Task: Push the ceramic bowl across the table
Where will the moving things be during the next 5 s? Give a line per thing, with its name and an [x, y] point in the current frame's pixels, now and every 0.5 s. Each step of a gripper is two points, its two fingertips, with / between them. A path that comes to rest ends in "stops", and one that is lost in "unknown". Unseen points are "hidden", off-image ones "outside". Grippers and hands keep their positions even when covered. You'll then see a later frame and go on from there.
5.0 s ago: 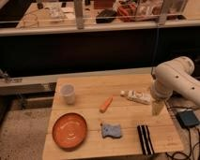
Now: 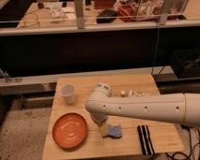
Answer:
robot's right gripper: [103, 135]/[91, 116] [101, 137]/[88, 117] [96, 135]/[87, 122] [89, 130]/[87, 128] [83, 129]/[82, 128] [77, 128]/[76, 127] [75, 126]/[74, 124] [73, 123]/[72, 122] [71, 124]/[70, 122] [70, 125]/[69, 124] [71, 127]/[70, 127]

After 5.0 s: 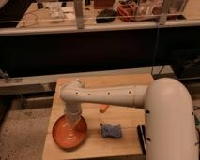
orange ceramic bowl: [70, 131] [72, 130] [75, 129] [77, 128] [80, 128] [82, 127] [84, 126] [87, 125] [89, 124] stops
robot's right gripper: [71, 127]/[70, 127] [77, 128]/[75, 127] [84, 128]/[83, 127] [91, 128]/[90, 126] [95, 125]/[94, 124] [97, 123]/[96, 122] [98, 122]/[96, 121] stops

